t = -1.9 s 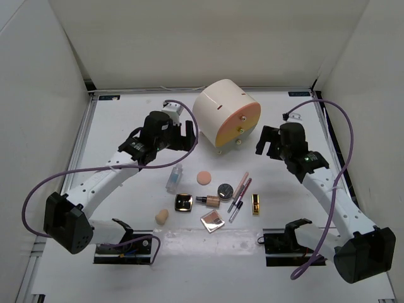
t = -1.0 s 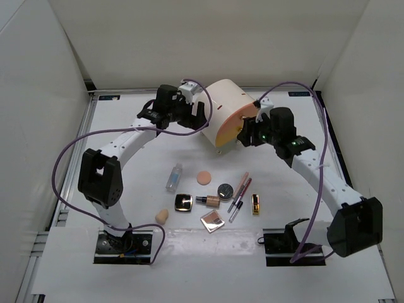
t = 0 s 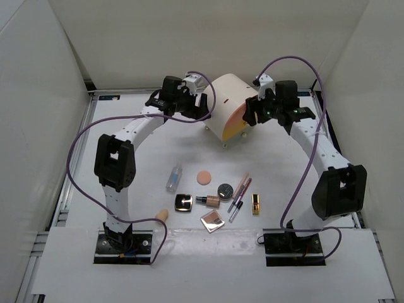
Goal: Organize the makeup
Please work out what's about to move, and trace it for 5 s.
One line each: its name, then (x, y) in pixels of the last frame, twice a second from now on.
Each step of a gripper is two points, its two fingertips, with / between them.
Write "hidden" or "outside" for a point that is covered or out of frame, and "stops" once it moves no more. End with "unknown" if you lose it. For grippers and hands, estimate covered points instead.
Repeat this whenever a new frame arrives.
salmon orange drawer: (242, 105) (241, 104) (247, 116) (250, 121) stops
red lip pencil with silver cap: (244, 191) (244, 191) (244, 191) (244, 191) (244, 191) (244, 191) (245, 192) (250, 185) (255, 148) (254, 120) (256, 114)
clear tube with black cap: (236, 211) (236, 211) (236, 211) (236, 211) (236, 211) (236, 211) (238, 213) (243, 220) stops
robot's left gripper: (195, 111)/(210, 116) (195, 109)/(210, 114) (195, 107)/(210, 112) (194, 107)/(209, 112) (173, 124)/(191, 127) (162, 160)/(182, 160) (161, 164)/(181, 163) (159, 164)/(180, 163) (160, 160)/(181, 160) (166, 156)/(186, 158) (189, 158)/(208, 166)
robot's right gripper: (243, 118)/(255, 111) (245, 114)/(249, 112) (253, 130)/(256, 128) (250, 141)/(264, 136) (251, 165)/(264, 164) (252, 184)/(259, 186) (248, 185)/(254, 187) (253, 184)/(254, 185) (258, 160)/(259, 161) (259, 105)/(261, 105) (261, 100)/(263, 101)

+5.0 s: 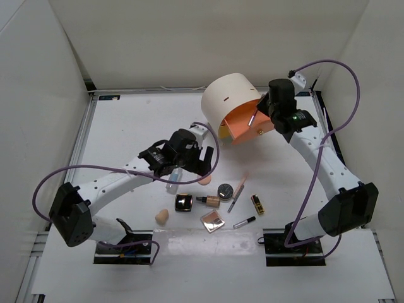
red lip pencil with silver cap: (256, 114) (251, 122) hidden hidden hidden hidden hidden hidden hidden hidden hidden
pale pink makeup stick: (241, 185) (241, 185) hidden hidden hidden hidden hidden hidden hidden (254, 127) (254, 127)
robot's left gripper: (191, 159)/(209, 167) (199, 161)/(217, 170) (223, 174)/(237, 187) (234, 179)/(245, 188) (240, 176)/(249, 182) (240, 178)/(243, 179) (243, 168)/(245, 170) (243, 105)/(245, 107) (249, 108)/(259, 119) (229, 89)/(249, 104) (172, 141)/(194, 145)
robot's right gripper: (261, 100)/(263, 101) (257, 102)/(264, 111) (273, 92)/(285, 102) (291, 125)/(304, 135) (292, 131)/(304, 141) (293, 133)/(305, 143) (295, 133)/(309, 145) (289, 135)/(309, 149) (289, 137)/(310, 151) (253, 162)/(271, 169) (233, 188)/(246, 191)

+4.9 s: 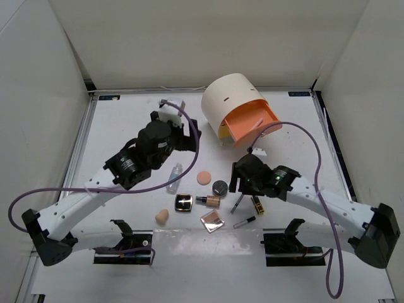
gray eyebrow pencil: (239, 200) (239, 200) (237, 200) (226, 173) (236, 139) (248, 119) (252, 123) stops
robot's left gripper: (176, 126)/(200, 131) (161, 162)/(184, 164) (156, 167)/(178, 168) (155, 158)/(178, 158) (154, 143)/(178, 142) (166, 145)/(189, 148) (209, 170)/(226, 186) (237, 207)/(246, 226) (245, 214)/(249, 222) (239, 207)/(240, 210) (232, 113)/(234, 115)
robot's right gripper: (230, 187)/(248, 189) (233, 193)/(244, 196) (237, 196)/(240, 197) (233, 171)/(233, 171) (246, 108)/(246, 108) (250, 108)/(255, 112) (262, 97)/(282, 110) (288, 132)/(309, 147) (290, 139)/(311, 154) (291, 139)/(311, 154) (285, 144)/(305, 158)

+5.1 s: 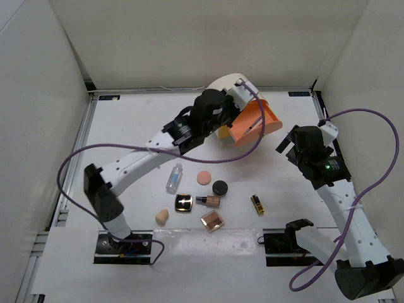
gold and black lipstick: (258, 205) (258, 205) (258, 205) (257, 205) (252, 205) (240, 168) (247, 120) (251, 118) (252, 119) (252, 119) (251, 116)
robot's left gripper: (238, 104)/(240, 106) (247, 113)/(254, 123) (244, 94)/(259, 113) (184, 130)/(207, 138) (165, 155)/(188, 158) (162, 155)/(185, 157) (164, 147)/(187, 149) (163, 123)/(186, 124) (182, 77)/(200, 83) (206, 81)/(215, 88) (214, 84)/(218, 91)
robot's right gripper: (284, 146)/(304, 160) (279, 155)/(301, 166) (251, 185)/(272, 189) (244, 201)/(265, 201) (248, 199)/(253, 199) (233, 170)/(238, 169) (245, 109)/(250, 110) (255, 106)/(261, 109) (252, 97)/(267, 102) (265, 133)/(279, 131) (256, 139)/(268, 136)

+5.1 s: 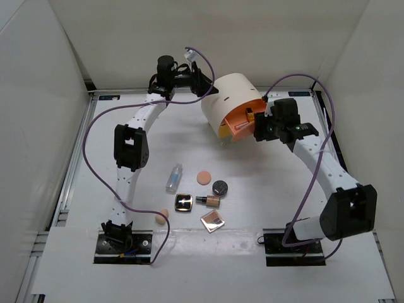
salmon orange drawer: (249, 118) (240, 106) (240, 105) (240, 105) (240, 104) (243, 105) stops
yellow drawer: (239, 119) (239, 119) (239, 119) (239, 119) (239, 119) (249, 132) stops
robot's left gripper: (214, 84)/(218, 91) (215, 86)/(219, 93) (214, 86)/(220, 94) (214, 87)/(219, 93) (213, 86)/(219, 92) (212, 88)/(218, 94) (202, 90)/(211, 94) (153, 111)/(172, 111) (137, 167)/(157, 161) (130, 183)/(150, 174) (128, 186)/(148, 177)
robot's right gripper: (254, 134)/(266, 132) (243, 116)/(254, 115) (244, 127)/(258, 124) (240, 127)/(249, 124) (242, 126)/(246, 125) (252, 149)/(256, 148) (245, 157)/(263, 153) (229, 182)/(245, 169) (204, 202)/(211, 186) (200, 201)/(204, 189) (204, 194)/(205, 190)

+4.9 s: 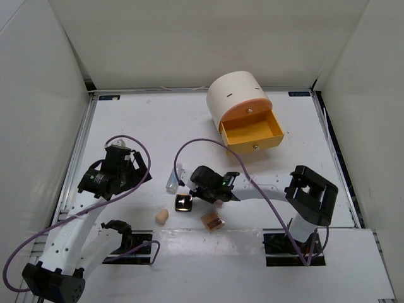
foundation bottle with black cap: (211, 198) hidden hidden hidden (254, 132) (254, 132) (254, 132) (254, 132) (254, 132) (254, 132) hidden
robot's left gripper: (129, 186)/(149, 176) (128, 187)/(148, 178) (128, 191)/(149, 181) (132, 205)/(153, 196) (135, 207)/(155, 198) (152, 196)/(172, 193) (170, 200)/(191, 201) (176, 204)/(193, 204) (190, 182)/(207, 185) (230, 120)/(248, 126) (239, 125)/(255, 131)
robot's right gripper: (204, 196)/(206, 192) (206, 153)/(209, 148) (242, 115)/(246, 112) (245, 126)/(248, 122) (234, 131)/(245, 118) (231, 118)/(252, 104) (244, 126)/(268, 118) (247, 128)/(272, 122) (258, 127)/(284, 125) (278, 132)/(304, 139) (282, 133)/(308, 140)

